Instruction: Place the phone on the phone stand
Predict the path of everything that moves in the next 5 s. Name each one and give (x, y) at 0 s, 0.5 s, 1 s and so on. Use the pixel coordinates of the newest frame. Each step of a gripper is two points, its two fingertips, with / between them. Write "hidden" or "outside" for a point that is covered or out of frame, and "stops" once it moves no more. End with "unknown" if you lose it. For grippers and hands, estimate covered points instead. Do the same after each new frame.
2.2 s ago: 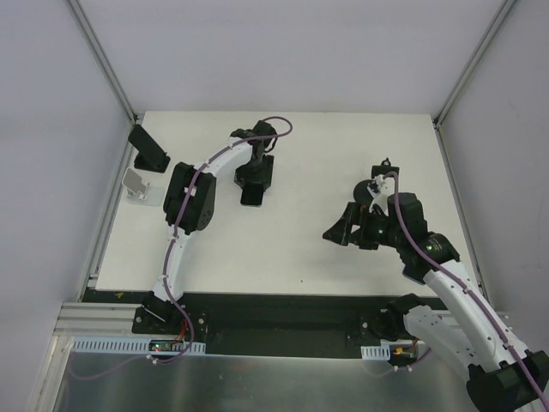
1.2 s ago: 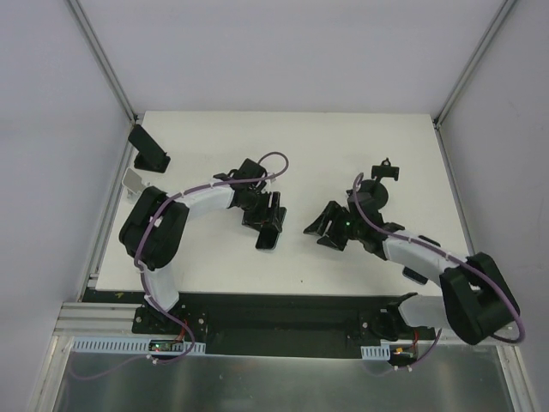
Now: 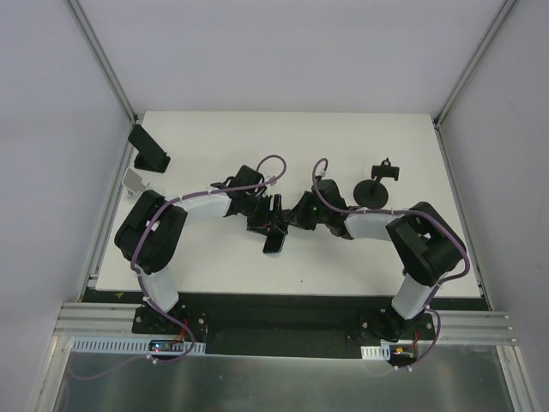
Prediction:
black smartphone: (277, 232) (288, 233) (290, 267) (291, 275) (289, 278) (275, 261) (238, 218) (170, 172) (144, 165) (137, 168) (137, 176)
robot's left gripper: (271, 235)/(286, 234) (264, 220)/(281, 223) (266, 242)/(275, 251) (274, 265)/(275, 270) (279, 273)/(279, 277) (276, 273)/(276, 274) (227, 213)/(229, 213) (163, 168)/(165, 168) (137, 156)/(138, 156) (135, 168)/(136, 168) (135, 172)/(136, 172)
robot's right gripper: (283, 219)/(284, 220) (288, 219)/(289, 219) (284, 252)/(285, 251) (283, 261)/(283, 260) (281, 264)/(281, 263) (277, 269)/(277, 265) (287, 252)/(301, 233) (294, 271)/(306, 256) (304, 270)/(315, 250) (308, 270)/(322, 249) (309, 270)/(324, 249)

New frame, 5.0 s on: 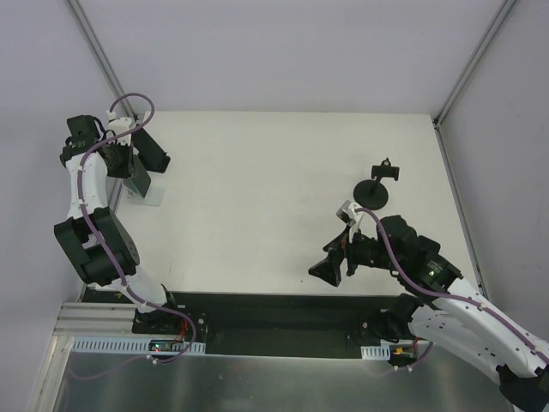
black round-base clamp phone stand: (374, 187) (374, 187) (374, 187) (374, 187) (374, 187) (374, 187) (374, 187) (374, 187) (374, 187) (373, 185) (355, 190)
robot's left gripper: (135, 172)/(136, 172) (132, 169)/(133, 169) (133, 173)/(134, 173) (121, 175)/(136, 175) (106, 175)/(136, 171) (121, 160)/(154, 150) (239, 196)/(263, 207) (267, 209)/(286, 218) (278, 215)/(294, 228) (279, 215)/(295, 231) (276, 211)/(293, 227)
robot's right gripper: (309, 270)/(324, 249) (309, 269)/(324, 248) (309, 269)/(324, 248) (309, 269)/(324, 248) (309, 269)/(324, 248) (312, 264)/(331, 247) (341, 235)/(370, 232) (386, 177)/(413, 189) (392, 174)/(404, 178) (396, 172)/(399, 172) (389, 173)/(390, 173)

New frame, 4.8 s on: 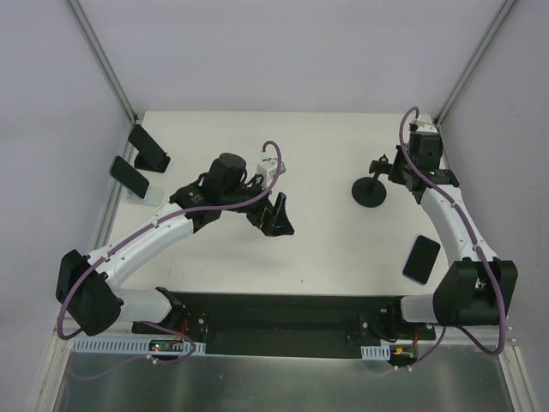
blue-edged smartphone: (421, 259) (421, 259) (421, 259) (421, 259) (421, 259) (420, 258) (405, 256) (388, 255) (380, 256) (378, 255) (374, 254)
black round-base clamp phone stand: (372, 184) (336, 196) (307, 214) stops
robot's left gripper: (279, 215)/(295, 231) (267, 206)/(287, 222) (257, 200)/(278, 218) (256, 202)/(277, 221) (264, 210)/(284, 233) (265, 212)/(285, 235) (262, 208)/(282, 232) (261, 208)/(282, 232) (282, 207)/(304, 226) (294, 200)/(317, 217) (285, 195)/(308, 209)
robot's right gripper: (394, 172)/(395, 172) (357, 181)/(357, 181) (314, 197)/(340, 194) (392, 193)/(423, 207) (434, 245)/(447, 274) (420, 236)/(434, 262) (395, 228)/(414, 249) (381, 230)/(401, 250) (377, 241)/(395, 263) (372, 244)/(390, 265) (363, 245)/(382, 264)

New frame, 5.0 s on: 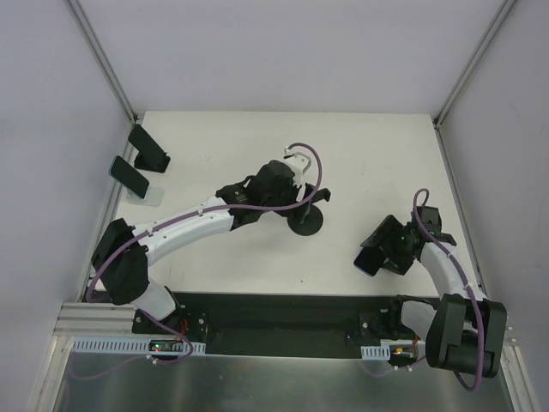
blue-edged smartphone: (374, 254) (373, 254) (373, 254) (373, 254) (373, 254) (373, 254) (373, 254) (370, 253) (351, 236) (336, 234) (333, 235)
robot's left gripper: (284, 196)/(307, 209) (276, 193)/(302, 209) (291, 193)/(312, 207) (280, 190)/(299, 202) (274, 198)/(297, 217) (266, 204)/(289, 224) (264, 206)/(286, 227) (262, 209)/(284, 229) (277, 204)/(293, 215) (311, 222)/(323, 227) (326, 213)/(338, 216)
robot's right gripper: (362, 245)/(382, 264) (362, 245)/(382, 264) (362, 244)/(382, 264) (365, 243)/(386, 262) (368, 236)/(391, 255) (366, 243)/(389, 261) (367, 247)/(385, 260) (364, 247)/(382, 259) (340, 235)/(359, 233) (327, 241)/(343, 230) (325, 242)/(339, 229)

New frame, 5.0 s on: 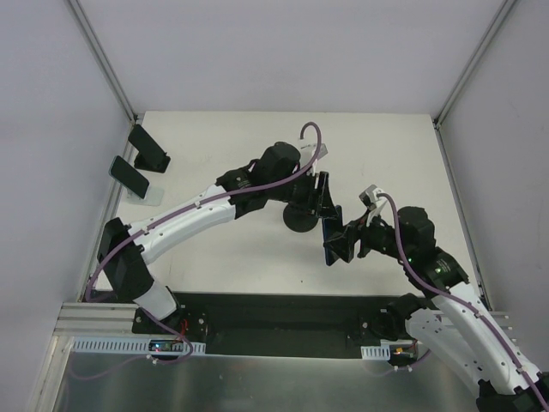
blue-edged smartphone: (333, 235) (332, 235) (315, 229) (254, 209) (258, 221) (264, 227) (296, 224) (325, 217) (320, 226) (316, 223) (313, 222)
black round-base clamp phone stand: (303, 209) (303, 209) (303, 209) (303, 209) (303, 209) (303, 209) (300, 214) (294, 229) stops
robot's left gripper: (326, 213)/(338, 216) (330, 223)/(339, 226) (315, 218)/(316, 219) (249, 205)/(251, 206) (255, 217)/(257, 218) (262, 222)/(263, 223) (296, 217)/(297, 219) (326, 208)/(325, 210) (321, 215)/(321, 216) (316, 213)/(316, 215) (314, 212)/(314, 213)
robot's right gripper: (325, 242)/(339, 229) (325, 242)/(339, 229) (330, 231)/(355, 221) (328, 213)/(346, 209) (316, 206)/(331, 203) (316, 198)/(322, 196) (316, 202)/(316, 202) (312, 216)/(312, 215) stops

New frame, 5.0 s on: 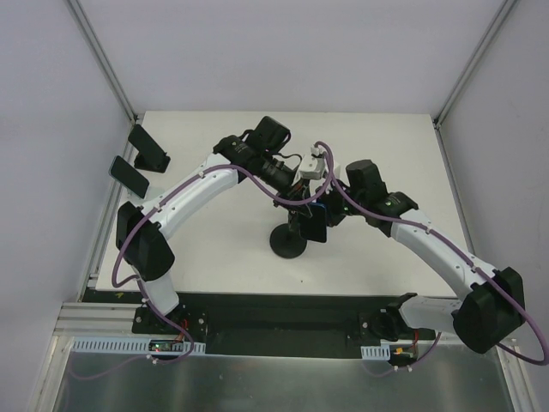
blue-edged smartphone: (313, 222) (307, 219) (296, 223) (298, 227) (283, 199) (263, 197) (203, 200) (173, 199) (150, 198) (139, 197) (136, 191)
black round-base clamp phone stand: (292, 231) (295, 226) (294, 216) (293, 217) (280, 202) (264, 207) (206, 212) (175, 213) (149, 214) (137, 213) (136, 208)
robot's left gripper: (314, 212)/(314, 213) (305, 211)/(305, 213) (291, 214)/(292, 215) (292, 219)/(293, 221) (284, 195)/(286, 196) (275, 190)/(276, 190) (201, 192)/(202, 193) (142, 200)/(144, 200) (135, 193)/(137, 193) (134, 189)/(136, 189) (130, 184)/(131, 184)
robot's right gripper: (310, 217)/(310, 217) (311, 212)/(311, 212) (316, 213)/(317, 213) (312, 222)/(323, 218) (302, 248)/(324, 229) (311, 230)/(337, 212) (303, 241)/(326, 223) (298, 254)/(317, 235) (301, 267)/(316, 244) stops

